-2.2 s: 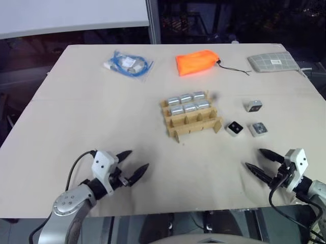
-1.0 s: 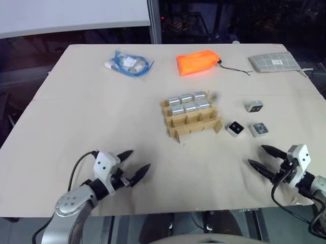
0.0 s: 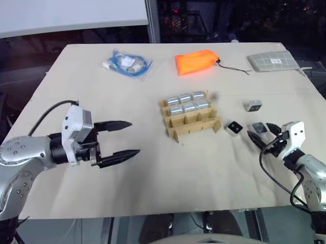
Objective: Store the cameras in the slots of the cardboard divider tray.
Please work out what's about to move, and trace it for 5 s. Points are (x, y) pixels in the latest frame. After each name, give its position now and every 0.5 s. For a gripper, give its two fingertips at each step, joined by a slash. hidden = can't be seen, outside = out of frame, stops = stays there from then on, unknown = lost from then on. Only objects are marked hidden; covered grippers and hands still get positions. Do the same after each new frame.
small silver camera: (259, 129) (259, 129) (260, 127) (237, 122) (196, 125) (179, 138) (181, 135) (181, 132) (182, 130) (182, 124) (181, 120)
left gripper: (132, 124)/(141, 150) (135, 124)/(143, 151) (137, 124)/(144, 151) (147, 121)/(155, 142) (165, 124)/(176, 135) (177, 132)/(185, 138) (177, 132)/(183, 138) (177, 132)/(182, 136) (177, 132)/(180, 135) (177, 124)/(181, 128) (178, 117)/(181, 123)
right gripper: (247, 131)/(266, 123) (250, 131)/(266, 125) (252, 129)/(266, 125) (231, 127)/(243, 117) (193, 134)/(199, 115) (180, 146)/(179, 127) (180, 144)/(181, 122) (179, 142)/(182, 118) (178, 141)/(184, 113) (195, 143)/(203, 115) (216, 145)/(226, 119)

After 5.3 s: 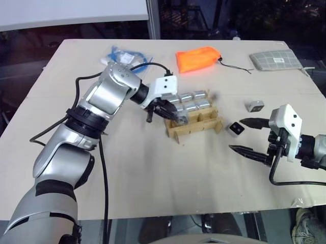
silver camera with black face: (236, 130) (236, 130) (236, 130) (235, 129) (234, 128) (232, 128) (232, 128) (232, 125) (216, 120) (185, 121) (176, 130)
left gripper: (178, 112)/(181, 120) (177, 113)/(178, 122) (176, 113)/(178, 122) (183, 105)/(187, 119) (198, 89)/(204, 111) (160, 114)/(165, 140) (144, 131)/(150, 157) (149, 127)/(154, 156) (162, 121)/(170, 136) (175, 129)/(182, 142) (176, 128)/(182, 140)
right gripper: (229, 146)/(239, 121) (228, 145)/(239, 119) (228, 143)/(238, 118) (229, 143)/(240, 119) (232, 143)/(244, 121) (230, 138)/(246, 126) (228, 133)/(242, 121) (229, 131)/(239, 123) (216, 128)/(221, 114) (188, 131)/(190, 111) (180, 140)/(180, 120)

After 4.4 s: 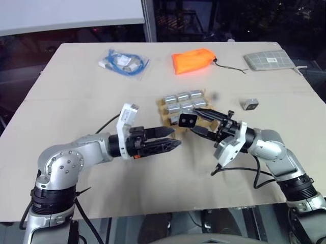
silver camera with black face: (187, 119) (176, 129) (176, 131) (181, 128) (188, 116) (195, 109) (196, 110) (195, 112) (194, 113) stops
left gripper: (175, 130)/(182, 142) (176, 128)/(182, 141) (175, 127)/(180, 139) (180, 124)/(187, 130) (187, 112)/(193, 118) (192, 105)/(198, 112) (193, 106)/(198, 114) (192, 108)/(197, 116) (191, 108)/(196, 117) (191, 108)/(194, 118) (192, 96)/(197, 111)
right gripper: (190, 129)/(193, 109) (180, 139)/(180, 120) (179, 141)/(179, 121) (182, 137)/(185, 118) (211, 117)/(226, 94) (239, 121)/(256, 99) (249, 142)/(260, 120) (248, 142)/(259, 121) (248, 141)/(259, 120) (246, 143)/(257, 121) (245, 143)/(256, 122)

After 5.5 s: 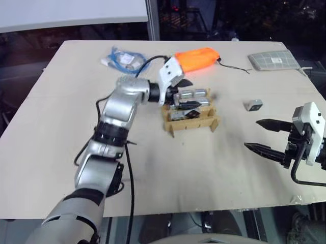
left gripper: (193, 84)/(201, 104) (185, 98)/(195, 116) (186, 105)/(195, 119) (187, 106)/(195, 119) (187, 107)/(191, 116) (185, 107)/(187, 114) (186, 106)/(188, 114) (189, 103)/(189, 114) (189, 91)/(191, 111) (187, 69)/(196, 88) (169, 87)/(182, 103)
right gripper: (244, 144)/(256, 122) (242, 142)/(254, 120) (241, 143)/(253, 121) (242, 143)/(254, 122) (242, 143)/(254, 121) (240, 142)/(253, 120) (239, 143)/(252, 122) (239, 145)/(252, 124) (241, 140)/(255, 120) (251, 123)/(269, 108) (259, 114)/(274, 95)

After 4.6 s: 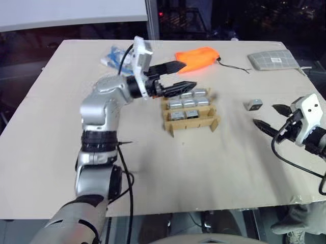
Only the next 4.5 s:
small silver camera: (254, 105) (252, 104) (252, 104) (252, 104) (251, 104) (247, 104) (243, 105) (219, 93) (202, 113) (201, 112)
left gripper: (186, 65)/(197, 83) (165, 93)/(178, 108) (160, 106)/(175, 128) (158, 106)/(174, 128) (157, 106)/(172, 128) (156, 106)/(171, 128) (156, 105)/(170, 129) (144, 109)/(155, 136) (143, 112)/(153, 139) (143, 114)/(154, 141)
right gripper: (253, 119)/(272, 105) (260, 112)/(275, 93) (254, 117)/(259, 98) (251, 113)/(255, 99) (247, 112)/(251, 100) (245, 110)/(248, 100) (242, 108)/(245, 100) (219, 97)/(222, 86) (202, 116)/(204, 106) (203, 115)/(202, 105)

